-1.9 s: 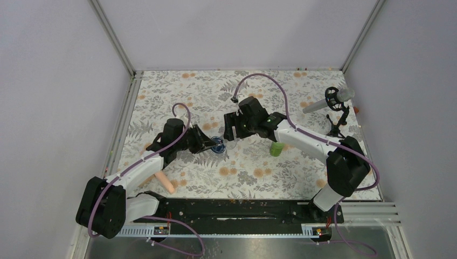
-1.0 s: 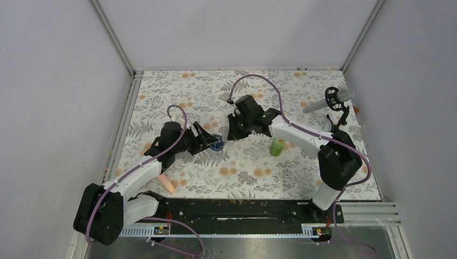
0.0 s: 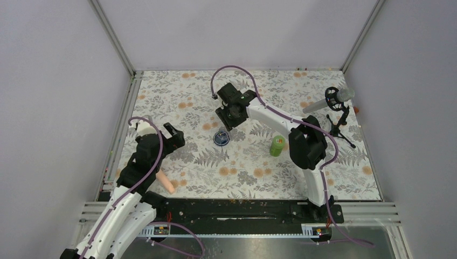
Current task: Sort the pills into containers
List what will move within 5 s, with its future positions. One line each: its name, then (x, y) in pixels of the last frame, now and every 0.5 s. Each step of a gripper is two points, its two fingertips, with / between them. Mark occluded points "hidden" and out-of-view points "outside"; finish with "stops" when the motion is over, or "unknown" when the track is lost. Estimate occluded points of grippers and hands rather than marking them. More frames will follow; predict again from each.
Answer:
green pill bottle: (277, 147) (277, 147) (277, 147) (276, 147) (249, 148) (237, 143) (232, 133) (227, 124) (227, 122) (229, 123) (226, 119)
green bottle cap: (279, 141) (279, 141) (279, 141) (278, 141) (257, 143) (245, 138) (238, 126) (231, 116) (230, 114) (233, 114) (229, 110)
robot's left gripper: (163, 140)/(181, 132) (162, 139)/(182, 132) (182, 135)/(198, 134) (191, 138)/(206, 139) (219, 137)/(229, 147) (235, 141)/(237, 150) (234, 139)/(237, 145) (227, 129)/(233, 133) (232, 130)/(235, 135) (230, 125)/(234, 130) (225, 121)/(231, 127)
robot's right gripper: (228, 130)/(236, 125) (252, 123)/(272, 116) (272, 141)/(291, 139) (272, 143)/(284, 143) (249, 143)/(257, 141) (239, 139)/(244, 136) (228, 125)/(237, 123) (225, 114)/(232, 117) (226, 117)/(228, 115) (222, 109)/(234, 109) (223, 107)/(230, 109)

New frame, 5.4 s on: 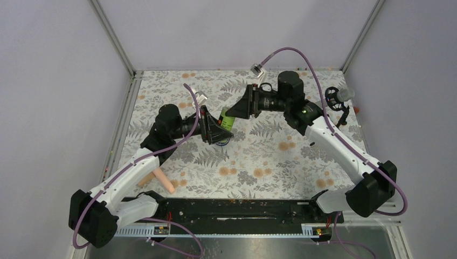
robot's left gripper: (229, 128)/(233, 133) (225, 124)/(230, 131) (223, 121)/(228, 127) (224, 121)/(229, 127) (231, 139)/(231, 146) (223, 119)/(228, 126) (221, 118)/(227, 124) (224, 124)/(228, 130) (227, 131)/(229, 138) (227, 124)/(231, 131) (232, 140)/(233, 148)
robot's right gripper: (225, 114)/(229, 112) (232, 115)/(242, 111) (222, 107)/(235, 109) (219, 105)/(228, 106) (231, 129)/(232, 121) (220, 110)/(233, 109) (217, 100)/(228, 104) (218, 109)/(224, 106) (221, 118)/(230, 110) (221, 111)/(229, 111) (227, 133)/(230, 122)

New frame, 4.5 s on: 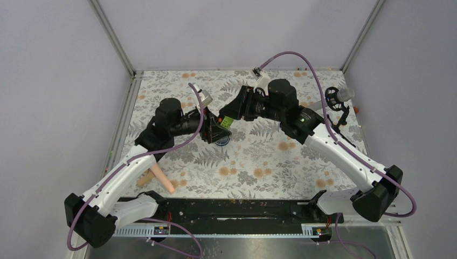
green pill bottle: (226, 122) (227, 125) (227, 123) (225, 120) (225, 122) (227, 123) (233, 130) (234, 130) (234, 128) (232, 133) (228, 137)
green bottle cap: (230, 113) (232, 116) (231, 115) (229, 112) (228, 114) (231, 115) (238, 123) (240, 122) (239, 120) (238, 126) (243, 122)
robot's left gripper: (227, 124)/(231, 132) (232, 139)/(233, 147) (229, 125)/(234, 132) (226, 125)/(232, 132) (226, 127)/(232, 133) (227, 129)/(232, 136) (236, 140)/(235, 148) (236, 138)/(237, 146) (234, 131)/(237, 139) (234, 138)/(235, 147) (232, 154)/(228, 163)
robot's right gripper: (221, 111)/(228, 111) (227, 131)/(229, 124) (220, 112)/(233, 111) (221, 107)/(230, 109) (221, 111)/(231, 111) (224, 117)/(230, 115) (238, 132)/(239, 125) (230, 118)/(240, 114) (230, 117)/(239, 119) (231, 128)/(236, 124) (239, 140)/(238, 128)

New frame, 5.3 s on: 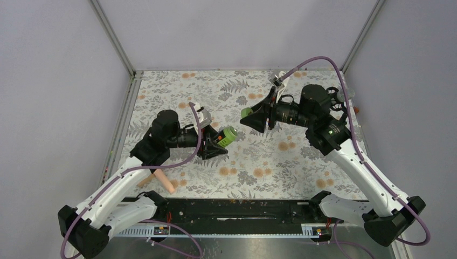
green pill bottle: (225, 137) (216, 131) hidden hidden hidden (212, 117) (215, 113) (230, 119) (235, 121) (237, 125) (237, 131)
green bottle cap: (247, 114) (256, 124) (257, 127) hidden hidden (260, 126) (253, 119) (245, 112) (242, 114) (242, 118) (243, 123)
robot's left gripper: (225, 140)/(228, 150) (200, 132)/(206, 141) (198, 135)/(203, 144) (201, 134)/(205, 143) (201, 135)/(207, 144) (206, 117)/(215, 125) (222, 114)/(228, 121) (233, 123)/(236, 132) (238, 127)/(239, 137) (239, 132)/(239, 141) (238, 137)/(237, 146)
robot's right gripper: (241, 120)/(246, 112) (250, 127)/(259, 123) (253, 130)/(262, 127) (259, 127)/(269, 125) (260, 127)/(270, 126) (255, 128)/(264, 126) (246, 122)/(253, 119) (238, 115)/(243, 112) (237, 118)/(241, 115) (237, 125)/(242, 120) (236, 130)/(241, 125)

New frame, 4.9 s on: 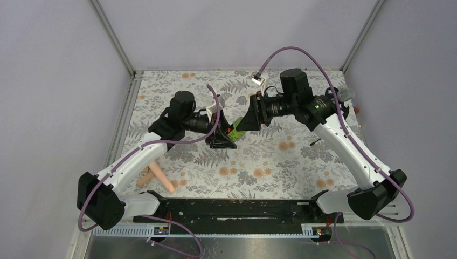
robot's left gripper: (238, 137)/(237, 145) (238, 140)/(238, 149) (241, 129)/(241, 139) (241, 132)/(241, 142) (240, 137)/(239, 146) (239, 138)/(238, 148) (238, 141)/(237, 151) (236, 140)/(236, 149) (232, 128)/(235, 138) (234, 138)/(235, 148) (235, 143)/(235, 152)
robot's right gripper: (236, 129)/(241, 125) (236, 133)/(242, 128) (235, 131)/(245, 124) (240, 131)/(250, 119) (231, 118)/(243, 111) (240, 109)/(254, 106) (241, 137)/(246, 125) (236, 134)/(241, 128) (228, 121)/(243, 118) (236, 135)/(242, 123) (233, 134)/(237, 127)

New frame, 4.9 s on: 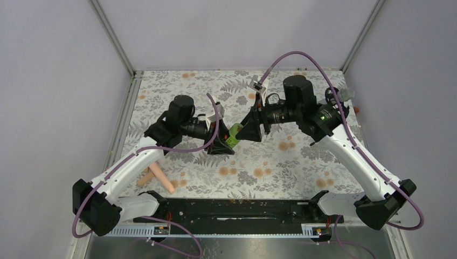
green pill bottle: (233, 136) (231, 134) (233, 136) (231, 139) (231, 132) (230, 138) (230, 140) (228, 131) (227, 128) (228, 137) (229, 128)
green bottle cap: (238, 129) (235, 127) (238, 129) (236, 131) (234, 125) (233, 131) (233, 132) (231, 124) (232, 122) (234, 130) (234, 121)
robot's left gripper: (236, 141)/(235, 151) (233, 138)/(234, 147) (235, 142)/(235, 151) (235, 145)/(234, 154) (234, 137)/(235, 146) (234, 145)/(233, 155) (234, 146)/(233, 156) (227, 132)/(231, 141) (227, 133)/(230, 143) (230, 142)/(230, 153) (227, 131)/(229, 141)
robot's right gripper: (235, 136)/(240, 124) (228, 124)/(237, 120) (233, 136)/(242, 121) (230, 136)/(234, 128) (224, 122)/(239, 118) (232, 136)/(236, 122) (229, 136)/(231, 127) (224, 119)/(233, 117) (229, 121)/(243, 113) (227, 135)/(234, 124) (226, 119)/(234, 117)

